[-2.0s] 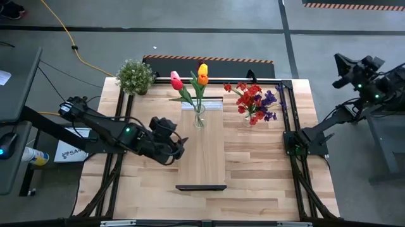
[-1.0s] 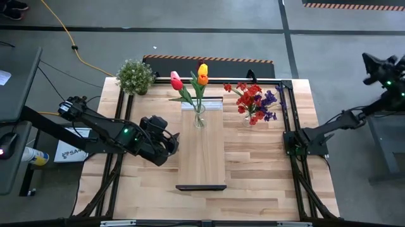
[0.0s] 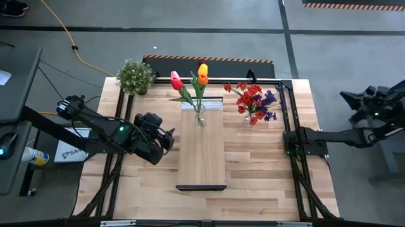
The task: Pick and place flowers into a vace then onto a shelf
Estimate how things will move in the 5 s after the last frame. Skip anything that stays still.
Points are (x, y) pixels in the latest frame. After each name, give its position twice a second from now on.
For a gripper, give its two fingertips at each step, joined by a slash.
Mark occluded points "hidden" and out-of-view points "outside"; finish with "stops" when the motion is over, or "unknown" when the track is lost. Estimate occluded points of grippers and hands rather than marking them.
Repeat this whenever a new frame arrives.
robot's left gripper: (161, 119)/(175, 129) (153, 124)/(167, 135) (151, 125)/(166, 133) (149, 124)/(164, 131) (147, 125)/(162, 131) stops
robot's right gripper: (340, 92)/(340, 92) (329, 98)/(329, 98) (323, 100)/(323, 100) (322, 100)/(322, 100) (304, 107)/(304, 107) (293, 116)/(293, 116) (289, 118)/(289, 118) (283, 117)/(283, 117) (281, 117)/(281, 117) (277, 119)/(277, 119) (276, 129)/(276, 129)

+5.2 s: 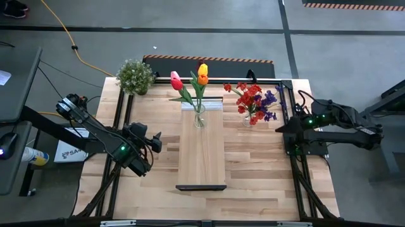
robot's left gripper: (147, 126)/(161, 133) (147, 126)/(162, 133) (148, 127)/(162, 134) (147, 128)/(162, 135) (147, 128)/(161, 136) (148, 129)/(162, 137) (148, 132)/(162, 140) (146, 138)/(158, 149) (146, 138)/(158, 149) stops
robot's right gripper: (275, 131)/(275, 131) (276, 134)/(276, 134) (278, 127)/(278, 127) (276, 150)/(276, 150) (278, 170)/(278, 170) (271, 178)/(271, 178) (263, 178)/(263, 178) (263, 159)/(263, 159) (268, 147)/(268, 147) (270, 143)/(270, 143) (260, 151)/(260, 151)

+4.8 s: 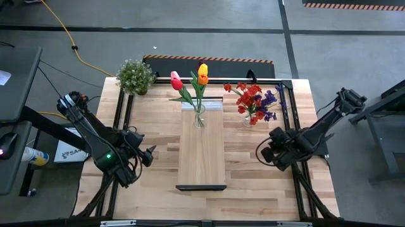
robot's right gripper: (269, 143)/(269, 143) (255, 152)/(255, 152) (253, 137)/(253, 137) (249, 137)/(249, 137) (247, 135)/(247, 134) (245, 132)/(248, 130) (245, 125)/(249, 123) (244, 118)/(250, 116) (244, 120)/(249, 118) (246, 117)/(251, 115) (245, 114)/(251, 112)

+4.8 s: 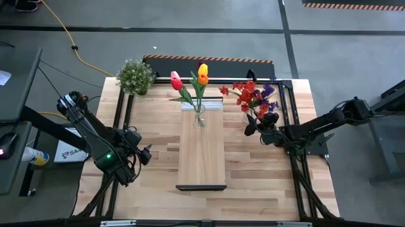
robot's right gripper: (246, 114)/(252, 112) (245, 115)/(250, 112) (244, 117)/(250, 114) (241, 122)/(246, 119) (241, 124)/(245, 120) (238, 130)/(244, 124) (241, 122)/(249, 118) (244, 115)/(253, 111) (244, 110)/(253, 106) (243, 106)/(252, 102) (242, 106)/(252, 102)

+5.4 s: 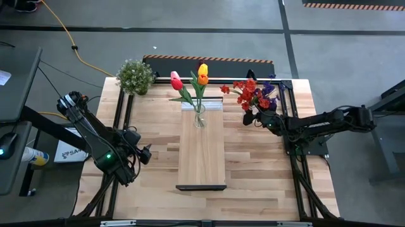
glass vase with red and purple flowers: (252, 99) (253, 98) (258, 96) (254, 87) (268, 69) (290, 57) (290, 59) (276, 82) (260, 110) (240, 126) (227, 131)
robot's left gripper: (138, 135)/(151, 145) (138, 135)/(151, 145) (138, 135)/(151, 145) (136, 136)/(150, 146) (134, 138)/(148, 148) (134, 137)/(148, 148) (135, 139)/(148, 149) (134, 140)/(147, 150) (133, 143)/(146, 154) (132, 149)/(143, 161) (130, 153)/(141, 165)
robot's right gripper: (243, 106)/(252, 102) (244, 105)/(251, 103) (247, 103)/(252, 101) (243, 97)/(249, 94) (251, 76)/(259, 73) (273, 65)/(281, 63) (267, 73)/(272, 69) (259, 95)/(261, 90) (241, 125)/(242, 117) (223, 143)/(224, 135) (209, 147)/(211, 139)

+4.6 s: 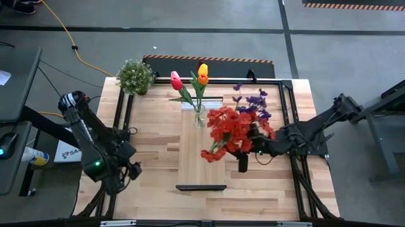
glass vase with red and purple flowers: (236, 129) (225, 132) (214, 134) (205, 137) (203, 138) (202, 139) (201, 140) (200, 141) (199, 141) stops
robot's right gripper: (221, 144)/(222, 136) (206, 149)/(208, 141) (202, 152)/(204, 144) (199, 149)/(201, 141) (197, 151)/(199, 144) (197, 152)/(200, 144) (196, 151)/(199, 143) (195, 153)/(197, 144) stops

